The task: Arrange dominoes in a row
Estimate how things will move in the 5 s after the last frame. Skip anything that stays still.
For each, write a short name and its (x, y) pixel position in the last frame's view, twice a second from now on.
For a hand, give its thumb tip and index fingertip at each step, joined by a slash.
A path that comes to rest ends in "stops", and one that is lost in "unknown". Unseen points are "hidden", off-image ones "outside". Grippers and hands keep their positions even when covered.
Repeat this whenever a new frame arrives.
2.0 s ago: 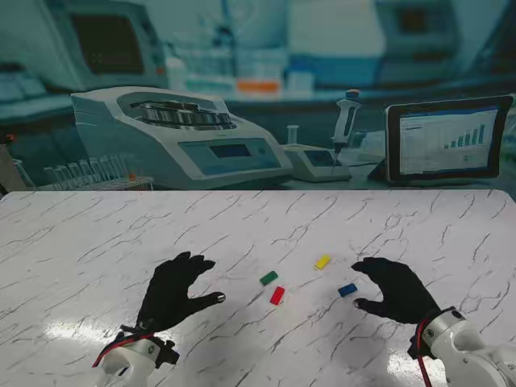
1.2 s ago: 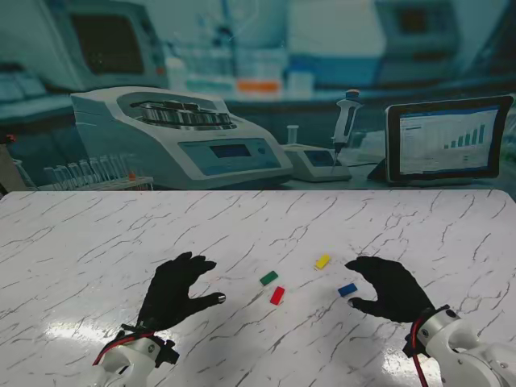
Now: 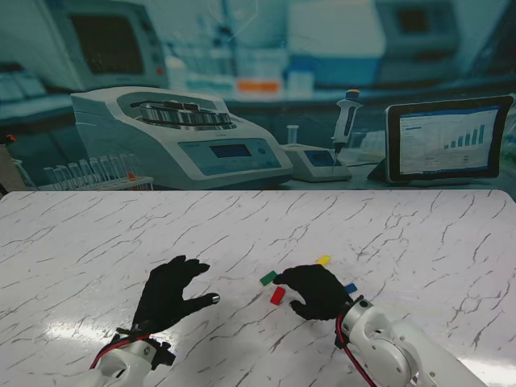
red domino: (277, 296) (277, 296) (279, 298) (280, 299) (283, 300) (287, 300) stops
right hand: (292, 303)/(274, 281) (287, 305)/(270, 289) (284, 305)/(268, 294) (284, 303)/(272, 295) (287, 303)/(276, 296) (289, 304)/(280, 298) (291, 305)/(283, 298) (292, 303)/(286, 297) (295, 301)/(286, 290) (291, 303)/(279, 291) (291, 305)/(284, 299)

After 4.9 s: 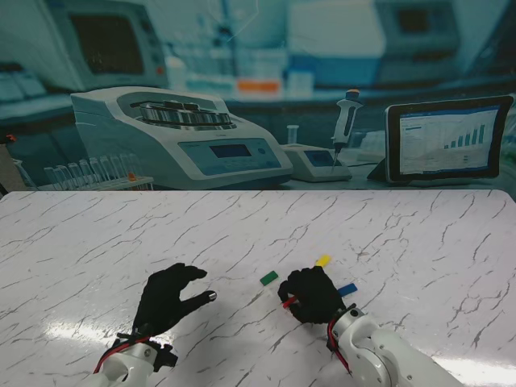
red domino: (290, 302) (291, 302) (291, 300) (293, 295) (295, 297) (293, 304) (280, 322) (272, 336) (272, 340) stops
right hand: (291, 305)/(284, 299) (291, 307)/(285, 301) (291, 304)/(285, 298) (295, 300)/(289, 293) (295, 301)/(293, 293) (293, 308)/(293, 299) (281, 326)/(279, 316) (273, 339)/(272, 330) (272, 343)/(270, 333) (271, 345)/(269, 333) (269, 348)/(266, 330)

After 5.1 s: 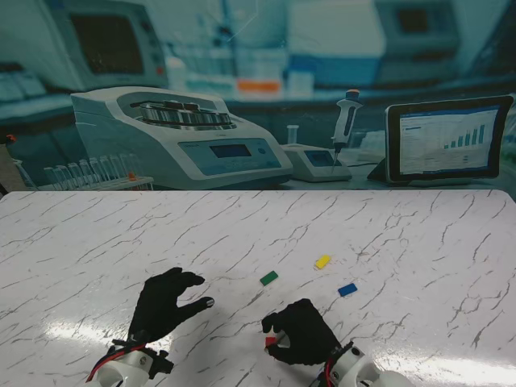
right hand: (268, 348)/(265, 330) (268, 335)/(269, 303) (265, 301)/(268, 269) (272, 289)/(264, 263) (272, 288)/(258, 267) (271, 285)/(259, 269) (271, 285)/(261, 273) (272, 285)/(263, 276) (272, 285)/(264, 277) (272, 285)/(262, 277) (272, 285)/(260, 276)

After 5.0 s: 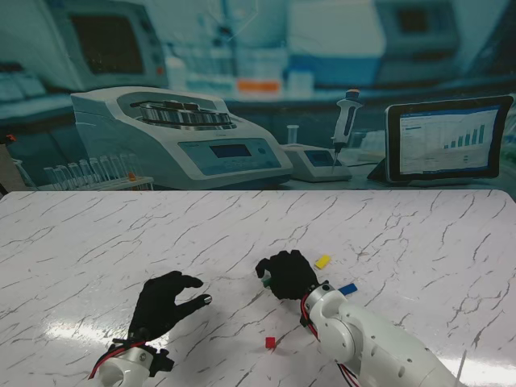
green domino: (271, 281) (271, 281) (272, 284) (274, 284) (276, 281) (279, 281) (277, 285) (277, 299) (275, 311) (274, 323) (275, 325)
right hand: (272, 285)/(260, 276) (270, 286)/(263, 280) (272, 289)/(265, 283) (274, 289)/(268, 283) (277, 285)/(272, 279) (280, 285)/(277, 277) (278, 289)/(276, 281) (277, 303)/(275, 293) (277, 315)/(274, 305) (276, 327)/(273, 317) (277, 328)/(274, 318)

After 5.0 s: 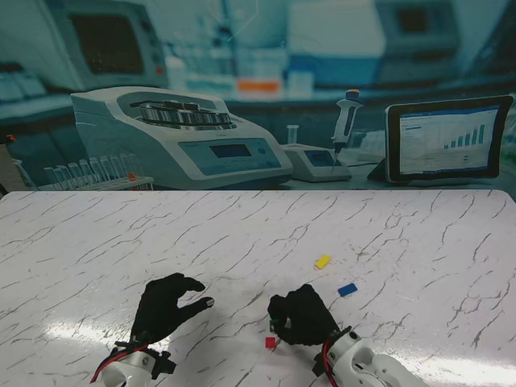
right hand: (277, 328)/(274, 318) (277, 329)/(273, 319) (278, 330)/(272, 318) (279, 333)/(274, 318) (291, 326)/(284, 304) (316, 313)/(308, 288) (348, 300)/(339, 276) (353, 297)/(342, 275) (352, 297)/(341, 279) (354, 298)/(344, 285) (354, 298)/(346, 288)

